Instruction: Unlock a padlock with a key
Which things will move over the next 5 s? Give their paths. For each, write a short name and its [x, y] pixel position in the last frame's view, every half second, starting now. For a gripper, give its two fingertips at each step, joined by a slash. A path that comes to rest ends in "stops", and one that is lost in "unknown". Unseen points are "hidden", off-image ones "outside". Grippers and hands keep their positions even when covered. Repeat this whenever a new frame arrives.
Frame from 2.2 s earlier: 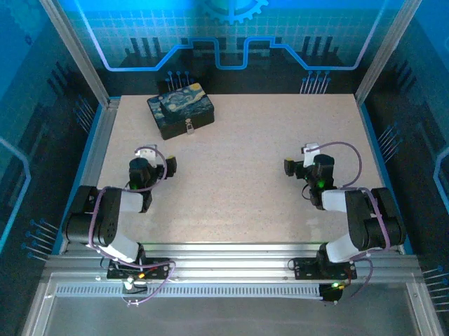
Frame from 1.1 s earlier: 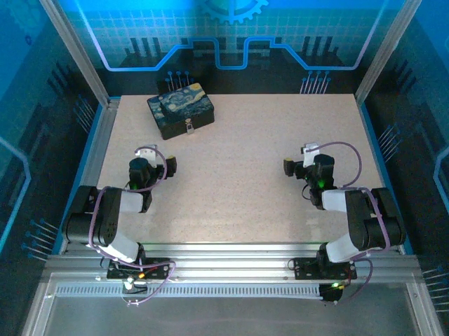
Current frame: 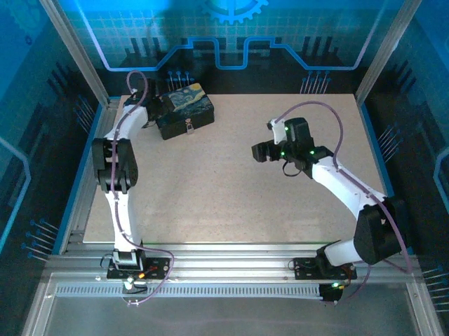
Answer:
dark tin box with Starry Night lid: [181, 111] [181, 121] [196, 136] [227, 148] [224, 149] stops
small silver padlock: [190, 129] [192, 138] [212, 148] [241, 167] [236, 170] stops
robot's left gripper: [148, 117]/[167, 107] [154, 137]/[170, 128] [176, 156]/[193, 149] [201, 166]/[218, 164] [190, 164]/[206, 161] [183, 161]/[201, 158] [183, 160]/[202, 158] [184, 157]/[204, 155] [183, 157]/[203, 156] [186, 157]/[205, 156] [188, 157]/[208, 156]
robot's right gripper: [257, 147]/[277, 142] [277, 152]/[297, 156] [285, 158]/[304, 163] [266, 151]/[284, 154] [249, 147]/[264, 149] [247, 148]/[263, 150] [335, 180]/[341, 186] [353, 203]/[358, 209] [352, 200]/[357, 206] [352, 189]/[361, 199] [351, 194]/[357, 201]

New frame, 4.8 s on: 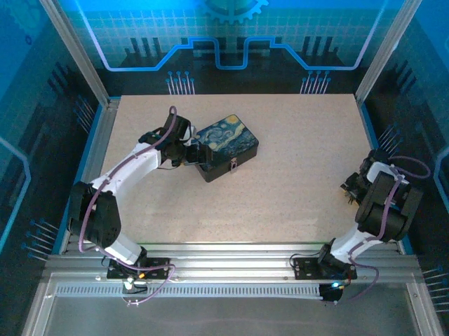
small keys on a ring: [351, 199] [347, 196] [321, 189] [289, 190] [271, 201] [264, 205] [264, 204] [264, 204] [264, 206] [260, 201] [254, 189]
robot's left gripper: [188, 158]/[208, 157] [188, 157]/[208, 157] [190, 159]/[210, 158] [190, 161]/[209, 161] [190, 162]/[208, 162] [203, 170]/[223, 169] [228, 173]/[247, 171] [223, 176]/[243, 173] [214, 176]/[234, 173] [220, 178]/[237, 177] [239, 178]/[247, 175]
robot's right gripper: [350, 193]/[358, 202] [352, 196]/[355, 199] [323, 185]/[325, 186] [282, 187]/[284, 188] [271, 200]/[277, 201] [260, 182]/[271, 184] [273, 181]/[283, 184] [273, 192]/[280, 195] [264, 206]/[269, 207] [264, 201]/[264, 202] [255, 185]/[256, 185]

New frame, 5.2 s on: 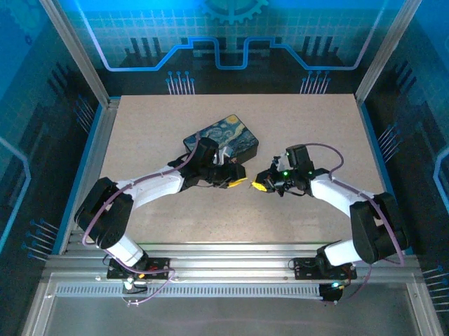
small keys on a ring: [251, 183] [251, 177] [249, 176] [248, 174] [247, 174] [246, 175] [246, 175] [245, 176] [245, 177] [247, 182] [248, 184]
robot's left gripper: [242, 178]/[248, 175] [244, 177]/[249, 174] [245, 177]/[248, 174] [245, 175]/[248, 173] [243, 175]/[246, 172] [244, 174]/[246, 172] [244, 175]/[246, 173] [245, 174]/[245, 174] [242, 178]/[242, 178] [243, 181]/[243, 181] [244, 183]/[244, 183]
robot's right gripper: [255, 182]/[255, 183] [254, 174]/[254, 175] [252, 174]/[252, 174] [250, 171]/[251, 172] [250, 172]/[251, 173] [250, 172]/[250, 173] [249, 172]/[249, 173] [248, 171]/[250, 174] [256, 173]/[260, 181] [257, 173]/[260, 176] [249, 179]/[252, 180]

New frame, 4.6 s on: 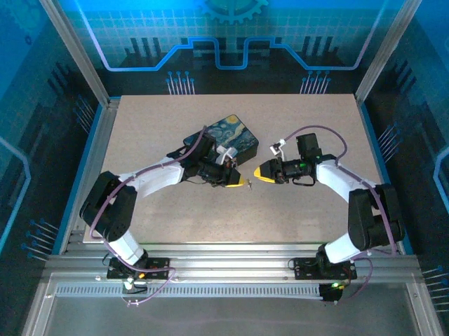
robot's right gripper: [256, 174]/[259, 177] [249, 179]/[251, 181] [248, 179]/[250, 180] [248, 182]/[250, 183] [247, 182]/[248, 182] [248, 184]/[248, 184] [247, 180]/[247, 180] [243, 179]/[243, 179] [242, 179]/[242, 179] [242, 179]/[242, 179] [249, 175]/[250, 176]

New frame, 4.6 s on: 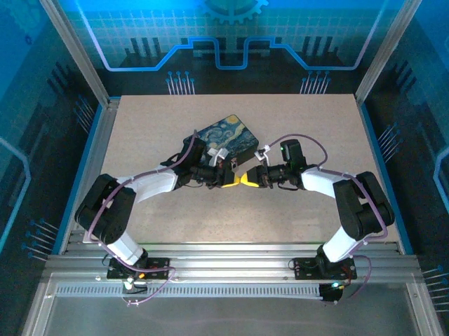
dark tin box with Starry Night lid: [221, 148] [221, 148] [221, 148] [221, 148] [221, 148] [221, 148] [221, 148] [221, 148] [220, 147] [221, 151] [225, 163]
small keys on a ring: [240, 181] [241, 183] [242, 185] [243, 186] [243, 186] [250, 183] [269, 175] [283, 169] stops
robot's left gripper: [239, 180]/[239, 180] [241, 184]/[241, 184] [241, 185]/[241, 185] [242, 186]/[242, 185] [241, 186]/[241, 186] [230, 177]/[238, 176] [230, 174]/[247, 172] [229, 170]/[245, 165] [229, 168]/[239, 165] [225, 168]/[231, 167] [222, 171]/[228, 171]
robot's right gripper: [242, 179]/[243, 180] [248, 174]/[249, 175] [246, 181]/[247, 182] [243, 183]/[244, 184] [244, 184]/[244, 184] [255, 180]/[255, 180] [282, 166]/[282, 166] [291, 165]/[291, 165] [292, 165]/[292, 165] [292, 165]/[292, 165] [288, 168]/[288, 168]

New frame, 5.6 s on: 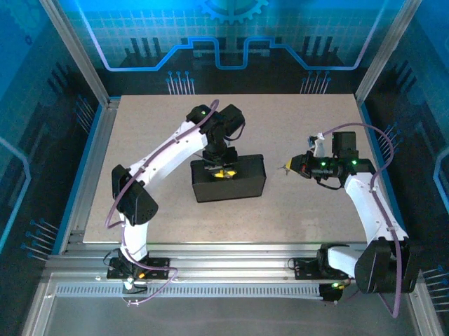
small silver padlock: [227, 174] [234, 170] [234, 170] [234, 170] [234, 170] [235, 169] [235, 169] [236, 168] [240, 165] [242, 157] [243, 156]
small keys on a ring: [284, 169] [283, 169] [277, 172] [276, 172] [274, 172] [273, 171] [273, 170] [273, 170] [270, 165] [258, 157] [253, 152]
robot's left gripper: [223, 174]/[229, 173] [226, 166]/[230, 165] [218, 148]/[229, 157] [231, 152]/[229, 167] [236, 156]/[231, 171] [238, 159]/[234, 171] [238, 162]/[233, 175] [239, 164]/[235, 174] [241, 162]/[240, 168] [244, 153]/[244, 159] [243, 152]/[243, 158]
robot's right gripper: [289, 166]/[289, 166] [288, 166]/[288, 166] [282, 168]/[282, 168] [280, 168]/[280, 168] [279, 168]/[279, 168] [278, 167]/[278, 167] [278, 166]/[278, 166] [278, 166]/[278, 166] [276, 161]/[276, 161] [262, 152]/[262, 152] [259, 145]/[259, 145]

